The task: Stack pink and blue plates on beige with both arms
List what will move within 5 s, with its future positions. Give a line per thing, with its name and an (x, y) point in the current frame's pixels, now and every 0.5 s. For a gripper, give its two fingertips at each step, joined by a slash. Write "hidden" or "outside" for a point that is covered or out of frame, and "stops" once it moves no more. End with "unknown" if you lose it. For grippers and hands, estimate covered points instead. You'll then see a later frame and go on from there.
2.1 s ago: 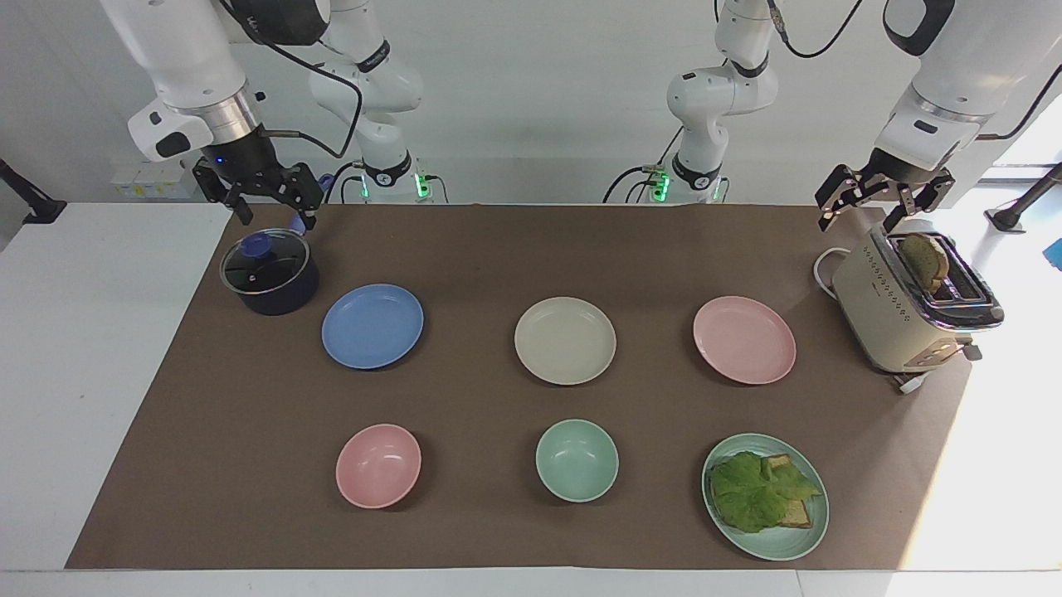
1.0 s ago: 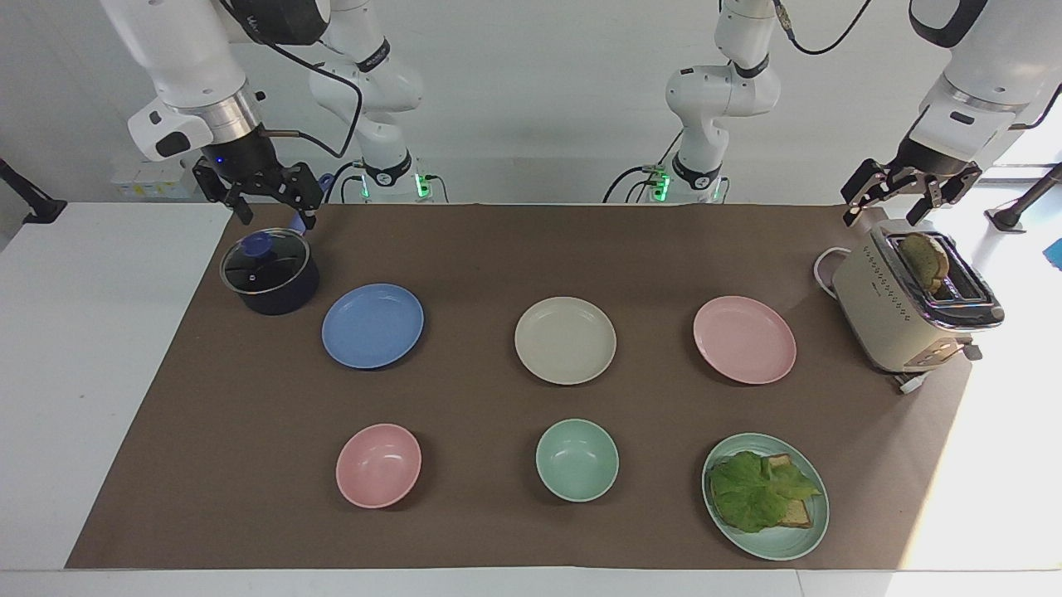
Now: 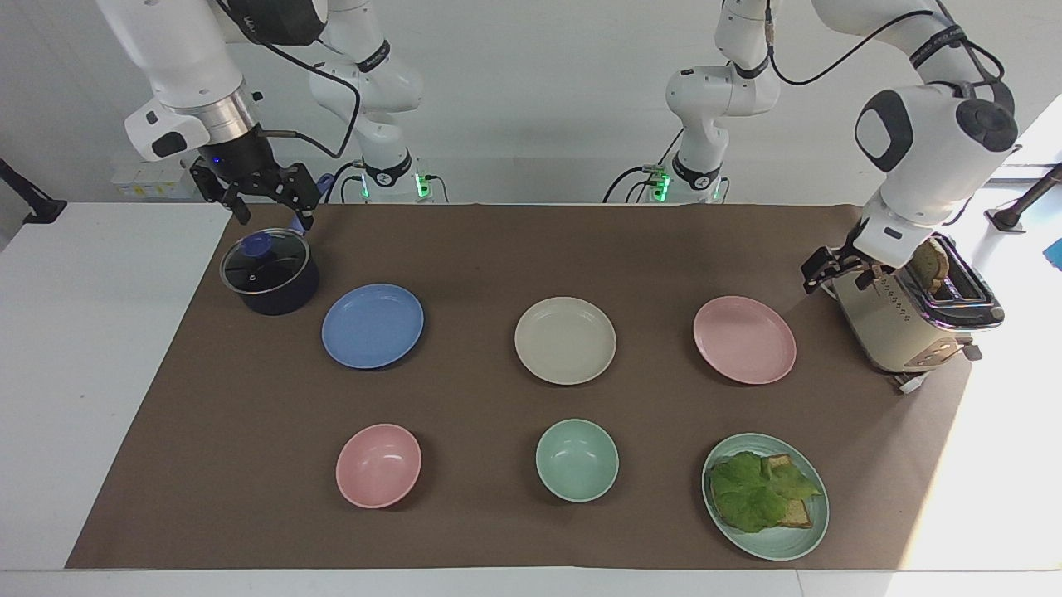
pink plate: (743, 340) (743, 340) (743, 340) (744, 339) (746, 337) (731, 322) (683, 297) (583, 321) (567, 337) stops
robot's left gripper: (812, 290)/(860, 285) (789, 321)/(831, 316) (761, 323)/(800, 316) (765, 323)/(800, 316) (773, 321)/(789, 317) (784, 306)/(786, 306) (728, 273)/(730, 272) (618, 308)/(620, 307) (624, 324)/(648, 317) (741, 322)/(789, 319) (805, 239)/(863, 237)
robot's right gripper: (248, 220)/(306, 225) (248, 220)/(306, 225) (248, 220)/(306, 225) (247, 220)/(306, 225) (247, 220)/(306, 225) (247, 220)/(306, 225) (247, 220)/(306, 225) (244, 220)/(303, 225) (244, 220)/(302, 225) (242, 222)/(301, 228) (253, 262)/(309, 268)

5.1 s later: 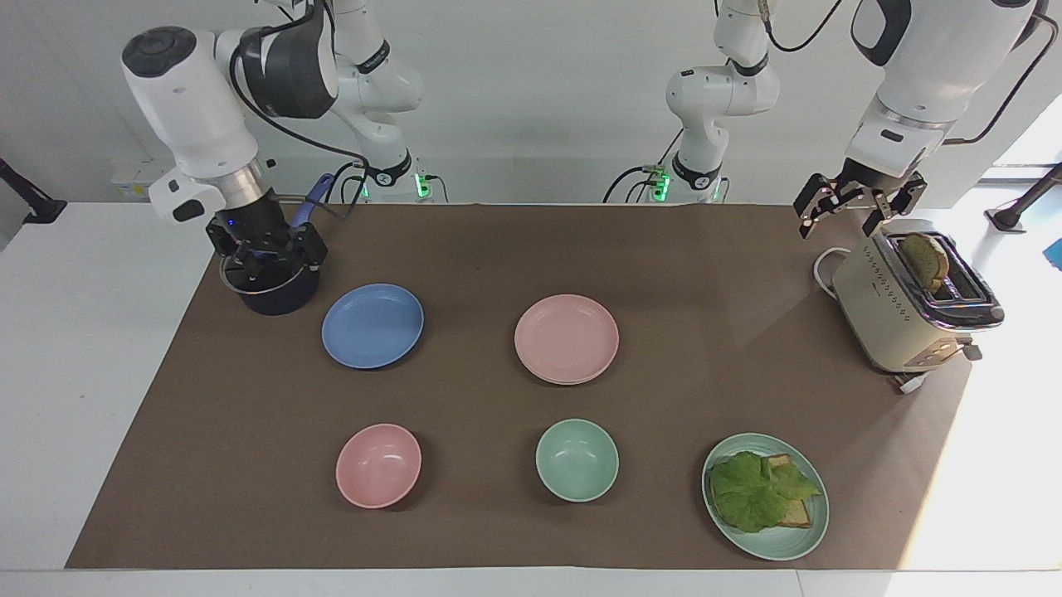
blue plate: (372, 325) (372, 325) (372, 325) (372, 325) (375, 326) (384, 328) (426, 323) (504, 320) (550, 331) (566, 337) (566, 337)
robot's right gripper: (257, 271)/(313, 276) (293, 319)/(342, 323) (307, 328)/(352, 331) (297, 329)/(340, 330) (314, 330)/(343, 330) (333, 332)/(335, 331) (373, 325)/(375, 325) (449, 319)/(451, 319) (507, 329)/(509, 329) (514, 333)/(518, 333) (502, 326)/(535, 326)

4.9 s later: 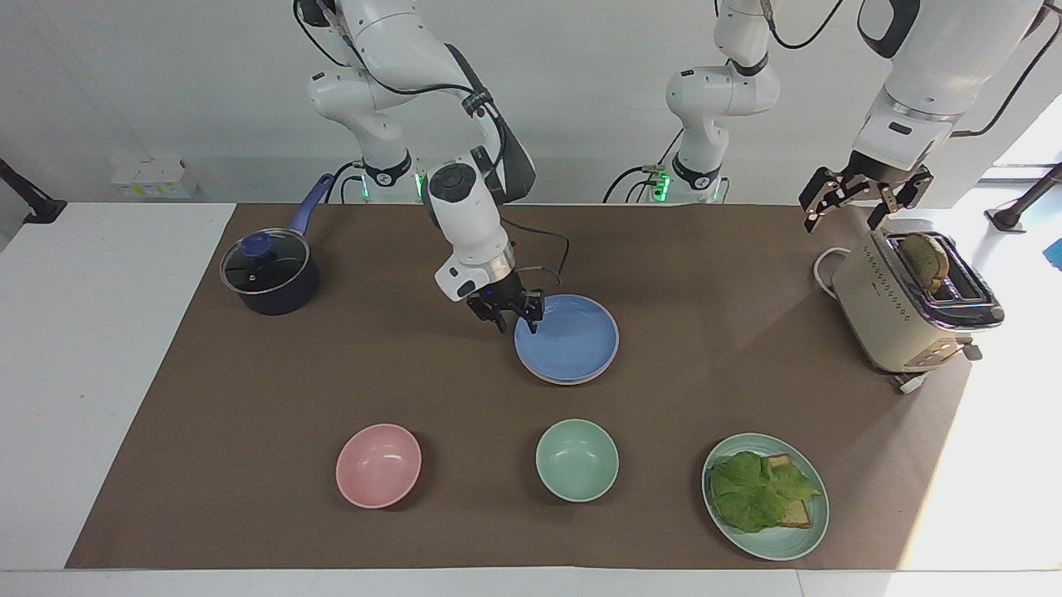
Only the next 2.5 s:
robot's right gripper: (505, 330)/(532, 330) (418, 303)/(465, 308) (302, 273)/(351, 284) (226, 225)/(279, 240) (223, 220)/(279, 234) (231, 220)/(288, 232)

